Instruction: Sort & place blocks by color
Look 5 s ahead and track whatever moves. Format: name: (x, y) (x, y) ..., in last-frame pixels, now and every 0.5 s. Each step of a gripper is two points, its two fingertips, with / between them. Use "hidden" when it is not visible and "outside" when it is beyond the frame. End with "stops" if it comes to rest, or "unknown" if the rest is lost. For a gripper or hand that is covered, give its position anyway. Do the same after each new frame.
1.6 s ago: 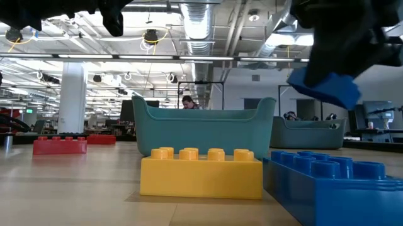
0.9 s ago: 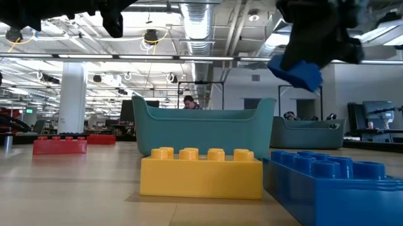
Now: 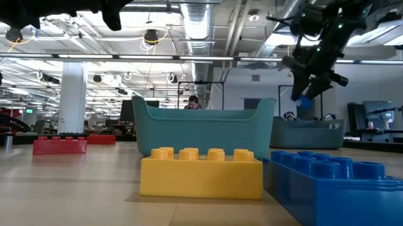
red building block: (60, 146) (60, 146) (60, 146) (60, 146) (60, 146) (62, 141) (84, 143) (84, 143) (85, 139) (88, 135) hidden
robot's left gripper: outside outside (143, 7)/outside (117, 72)/(114, 64) (80, 118)/(71, 112) (67, 141)/(56, 143) (66, 149)/(55, 153) (76, 143)/(66, 147) (87, 149)/(79, 151) (115, 109)/(114, 108) (163, 64)/(162, 61)
robot's right gripper: (291, 98)/(302, 102) (282, 88)/(300, 97) (264, 37)/(278, 54) outside/(260, 19) outside/(260, 15) outside/(260, 15) outside/(260, 16) stops

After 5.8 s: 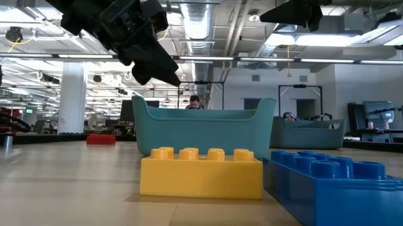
yellow building block: (201, 175) (201, 175) (201, 175) (201, 175) (201, 175) (201, 175) (201, 175) (201, 175) (202, 170) (154, 1) (186, 50)
robot's left gripper: (180, 80)/(177, 68) (174, 5)/outside (154, 7)/outside (151, 10)/outside (151, 7)/outside outside (144, 6)/outside outside outside outside outside
robot's right gripper: outside/(261, 20) outside/(263, 11) outside/(260, 19) outside/(259, 22) outside/(254, 14) outside/(209, 13) (167, 38)/(183, 81) (164, 175)/(185, 175) (173, 178)/(187, 177) outside/(134, 7) (175, 41)/(181, 50)

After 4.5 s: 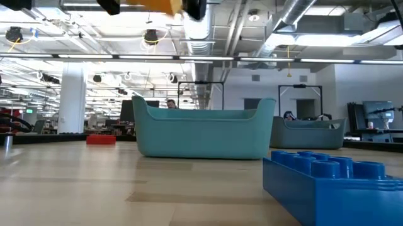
yellow building block: (154, 1) (186, 50) (203, 87) hidden hidden hidden hidden hidden hidden hidden hidden
robot's left gripper: outside outside outside outside outside (142, 14)/outside (142, 60)/(143, 54) (131, 82)/(135, 79) (134, 81)/(138, 76) (112, 116)/(113, 118) (104, 130)/(100, 133)
robot's right gripper: outside/(134, 7) (175, 41)/(181, 50) (194, 88)/(201, 94) (197, 91)/(207, 99) (184, 77)/(194, 84) (208, 60)/(216, 67) (228, 44)/(231, 54) (228, 39)/(231, 49) (227, 32)/(230, 44) stops

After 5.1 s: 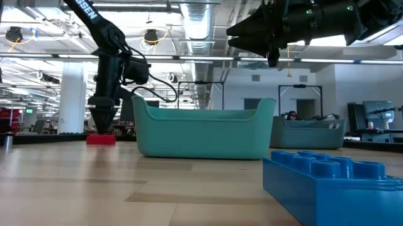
red building block: (101, 139) (101, 139) (121, 104) (141, 69) (162, 51) (182, 104) hidden hidden hidden hidden hidden
robot's left gripper: (105, 131)/(101, 133) (103, 140)/(100, 144) (109, 136)/(109, 138) (148, 77)/(148, 73) (171, 45)/(169, 38) (182, 78)/(179, 66) (188, 16)/(184, 1) outside outside outside outside
robot's right gripper: (227, 32)/(229, 43) (227, 32)/(229, 43) (227, 30)/(229, 41) (226, 30)/(229, 41) (226, 31)/(229, 43) (226, 32)/(228, 43) (226, 32)/(228, 43) (223, 37)/(226, 48) (237, 11)/(241, 25) (220, 12)/(234, 41) (241, 57)/(274, 95)

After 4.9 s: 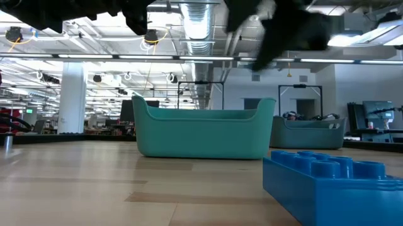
blue building block: (334, 190) (338, 190) (332, 190) (349, 188) (360, 188) (389, 178) (350, 117) (325, 100) (304, 86) hidden hidden
robot's right gripper: (229, 31)/(254, 70) (289, 147)/(335, 173) (258, 143)/(307, 167) (298, 193)/(341, 199) (325, 197)/(362, 200) (356, 190)/(374, 190) (314, 122)/(322, 117) (271, 51)/(279, 52) (294, 82)/(304, 83) (291, 90)/(306, 92) (272, 55)/(283, 66)

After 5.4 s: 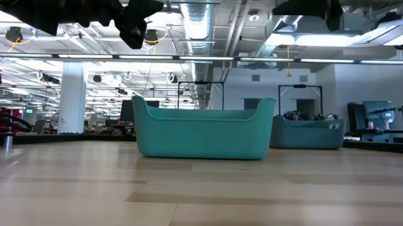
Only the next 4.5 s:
robot's left gripper: (162, 3)/outside (152, 50)/(145, 37) (58, 91)/(37, 77) outside (4, 93)/outside outside outside (134, 11)/(127, 1) outside outside
robot's right gripper: outside/(274, 16) outside outside outside outside outside outside outside outside/(231, 19) outside/(184, 2)

